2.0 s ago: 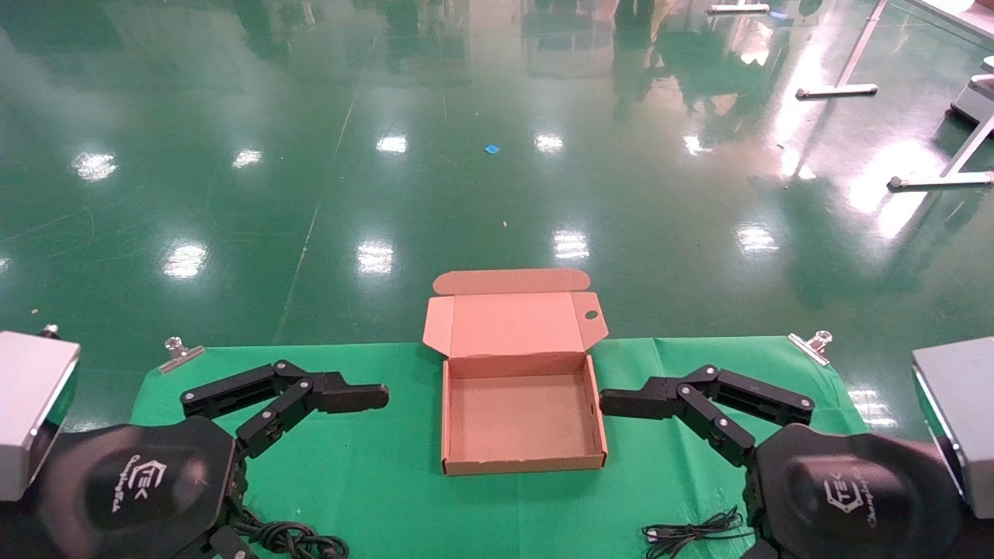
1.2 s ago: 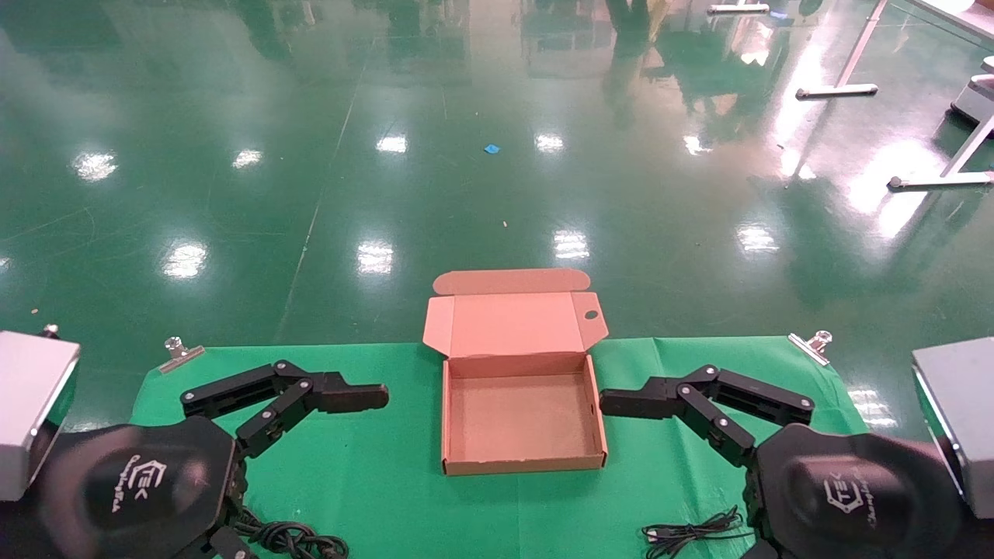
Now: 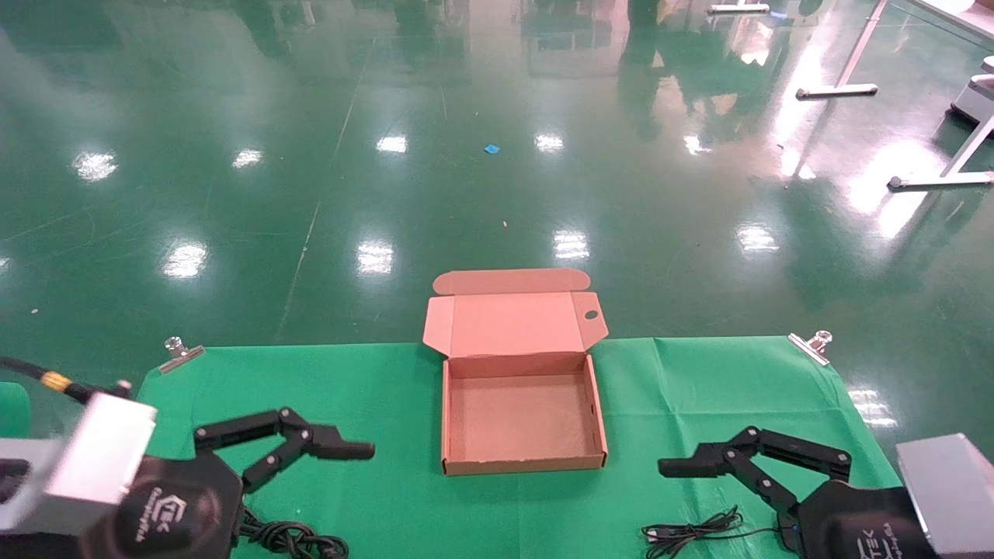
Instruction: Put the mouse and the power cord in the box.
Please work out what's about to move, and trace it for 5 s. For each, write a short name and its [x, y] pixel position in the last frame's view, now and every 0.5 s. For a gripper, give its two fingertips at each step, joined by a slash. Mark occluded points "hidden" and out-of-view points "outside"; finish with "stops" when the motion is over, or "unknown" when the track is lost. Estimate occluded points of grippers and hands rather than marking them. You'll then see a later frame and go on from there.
black wired mouse: [822, 536] [822, 536] [822, 536] [822, 536] [822, 536] [822, 536] [822, 536] [820, 534] [795, 518] [739, 482] [670, 443]
bundled black power cord: [283, 539] [283, 539] [283, 539] [283, 539] [283, 539] [283, 539] [283, 539] [286, 537] [307, 518] [353, 476] [396, 414]
robot's left gripper: outside/[361, 469] outside/[339, 510] outside/[306, 505] [252, 550]/[281, 482] [241, 554]/[274, 491] [242, 557]/[276, 496] [243, 557]/[275, 499] [252, 548]/[274, 509] [261, 536]/[269, 521] [291, 522]/[294, 511] [379, 433]/[379, 422]
robot's right gripper: outside/[667, 507] outside/[705, 537] outside/[740, 519] outside/[729, 491] outside/[707, 497] [740, 556]/[706, 494] [737, 552]/[707, 496] [729, 543]/[709, 506] [720, 531]/[714, 519] [726, 507]/[724, 504] [685, 409]/[684, 406]

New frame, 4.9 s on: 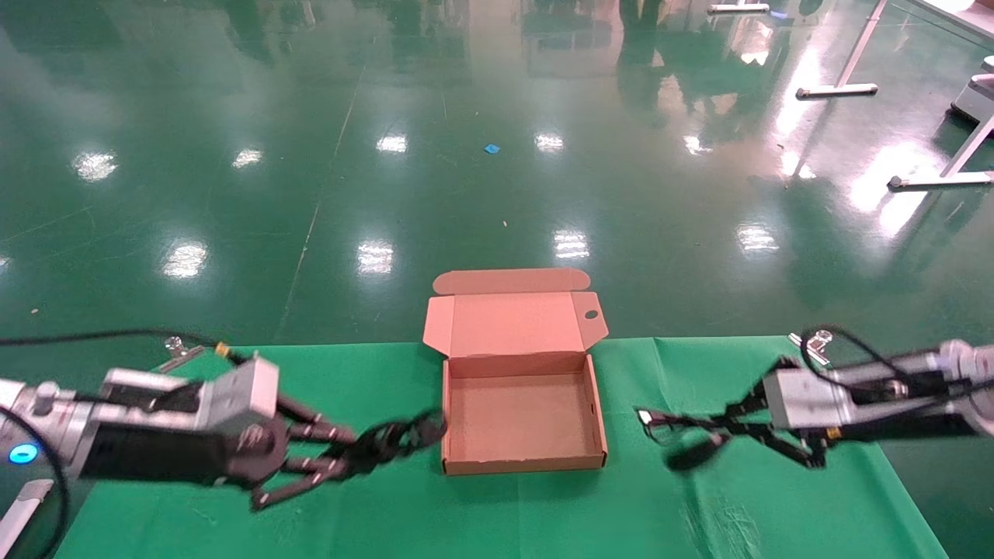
black wired mouse: [694, 453] [574, 403] [516, 418] [525, 430] stops
bundled black power cord: [390, 443] [419, 301] [402, 251] [408, 279] [461, 309] [517, 350] [538, 403] [537, 423] [535, 418] [534, 410] [533, 401]
robot's left gripper: [362, 460]/[362, 449] [414, 324]/[412, 314] [383, 285]/[380, 275] [388, 311]/[385, 300] [427, 338]/[425, 327] [473, 363]/[473, 352] [503, 403]/[504, 394] [505, 422]/[506, 411] [510, 437]/[508, 410] [506, 451]/[494, 396] [475, 458]/[457, 381]
robot's right gripper: [704, 431]/[703, 427] [580, 367]/[579, 363] [500, 401]/[500, 398] [536, 406]/[536, 403] [547, 407]/[547, 401] [626, 389]/[622, 365] [746, 400]/[737, 348] [761, 411]/[749, 345] [709, 415]/[705, 347] [647, 423]/[655, 349] [614, 447]/[626, 361]

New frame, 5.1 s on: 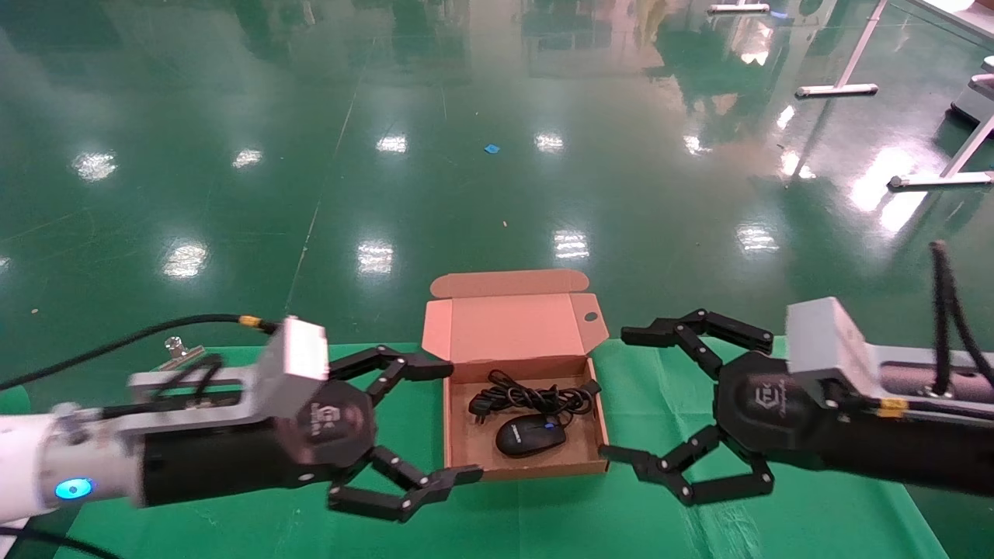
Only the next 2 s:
robot's left gripper: [465, 462]/[448, 380] [395, 521]/[391, 399] outside/[364, 422] outside/[370, 416] [368, 556]/[372, 414]
robot's right gripper: [611, 456]/[623, 366] [608, 549]/[611, 418] outside/[610, 454] outside/[610, 446] outside/[611, 443]

